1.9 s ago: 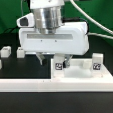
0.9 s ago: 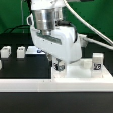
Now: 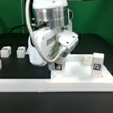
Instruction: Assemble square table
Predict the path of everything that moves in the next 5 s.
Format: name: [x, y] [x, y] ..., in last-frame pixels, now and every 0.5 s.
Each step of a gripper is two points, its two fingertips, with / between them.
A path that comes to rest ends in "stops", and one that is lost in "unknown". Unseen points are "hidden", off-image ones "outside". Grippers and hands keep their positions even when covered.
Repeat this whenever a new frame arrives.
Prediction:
white square tabletop: [77, 70] [77, 72] [77, 72] [77, 72] [77, 72] [77, 72] [76, 72] [74, 71] [72, 71] stops
white table leg: [98, 65] [97, 65] [97, 65] [97, 65] [97, 65] [97, 65] [96, 65] [95, 64] [94, 64] stops
gripper: [58, 64]/[54, 68] [59, 63]/[52, 69] [60, 62]/[51, 71] [60, 62]/[51, 71] [65, 50]/[64, 57] [65, 47]/[73, 51] [60, 53]/[81, 54] [51, 55]/[72, 54] [47, 58]/[67, 58] [40, 67]/[60, 66] [40, 72]/[59, 71]

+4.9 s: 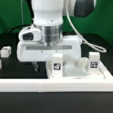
white square tabletop: [72, 71] [73, 72] [74, 72] [71, 71] [61, 68] [55, 66] [48, 65] [45, 63] [56, 63] [58, 64] [53, 66]
white table leg: [57, 66] [57, 66] [56, 66] [54, 65] [46, 64] [54, 62] [57, 60] [62, 58] [77, 56] [81, 56] [75, 55]
white table leg: [94, 64] [94, 65] [94, 66] [91, 64] [81, 60] [77, 55] [69, 52] [60, 49] [63, 48] [62, 49] [51, 50]
gripper: [40, 72]/[60, 71] [46, 72]/[53, 71] [49, 71]/[50, 71] [49, 71]/[50, 71] [34, 70]/[35, 70] [33, 72]/[35, 71] [36, 73]/[37, 72] [43, 74]/[43, 73] [55, 73]/[55, 72] [70, 71]/[69, 70] [76, 73]/[74, 72]

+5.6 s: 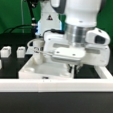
white square tabletop: [48, 69] [60, 69] [66, 69] [72, 67] [70, 68] [69, 69] stops
white table leg: [68, 54] [75, 54] [79, 55] [85, 54] [84, 54] [84, 55] stops
white table leg: [38, 52] [44, 53] [48, 53] [55, 50] [54, 52] [54, 54] stops
gripper: [73, 73]/[71, 73] [88, 72]/[86, 71] [86, 72]/[85, 72] [94, 70]/[92, 70] [92, 71]/[85, 69] [92, 70]/[75, 65] [92, 70]/[74, 65] [84, 44]/[65, 37] [61, 40]/[44, 31] [51, 37]/[40, 28] [29, 32]/[30, 24]

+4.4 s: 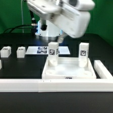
white table leg: [21, 52] [21, 52] [21, 52] [21, 52] [21, 52] [21, 52] [21, 52] [21, 52] [22, 52] [23, 52] [26, 52]
gripper: [59, 41]/[45, 31] [29, 31]/[29, 24] [23, 33]/[31, 28] [17, 39]/[31, 36] [15, 43]/[31, 43] [14, 45]/[30, 44] [16, 47]/[32, 46] [16, 48]/[32, 46] [14, 49]/[29, 47] [19, 52]/[34, 50] [21, 52]/[33, 51]

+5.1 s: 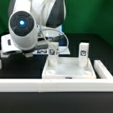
white table leg: [27, 52] [28, 52] [32, 45] [36, 40] [25, 28] [33, 26] [45, 28] [50, 29] [78, 32] [81, 35] [80, 50]
gripper: [23, 52]/[32, 51] [24, 52]/[31, 51] [27, 46]/[33, 45] [32, 41]/[39, 40] [20, 27]/[27, 25] [21, 29]/[28, 27] [44, 27]/[53, 26] [38, 27]/[47, 27] [79, 32]/[89, 32] [76, 33]/[86, 32] [77, 48]/[86, 48]

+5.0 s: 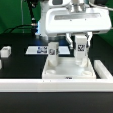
white square tabletop: [69, 69] [69, 69] [69, 69] [69, 69] [68, 69] [68, 69] [68, 69] [68, 69] [68, 69] [69, 69] [73, 71]
white table leg: [84, 55] [84, 55] [84, 55] [83, 55] [81, 54] [81, 54] [81, 54] [81, 54] [81, 54] [82, 55] [86, 55]
white table leg: [80, 50] [90, 58] [88, 58] [89, 61] [88, 63] [88, 63] [88, 63] [88, 63] [88, 63] [88, 63] [92, 64]
gripper: [77, 48]/[86, 48] [86, 56]/[96, 55] [83, 56]/[92, 56] [84, 60]/[93, 59] [84, 62]/[93, 62] [78, 63]/[98, 61] [78, 63]/[98, 61] [79, 59]/[100, 56] [81, 58]/[102, 54] [82, 58]/[95, 56] [83, 58]/[94, 57]

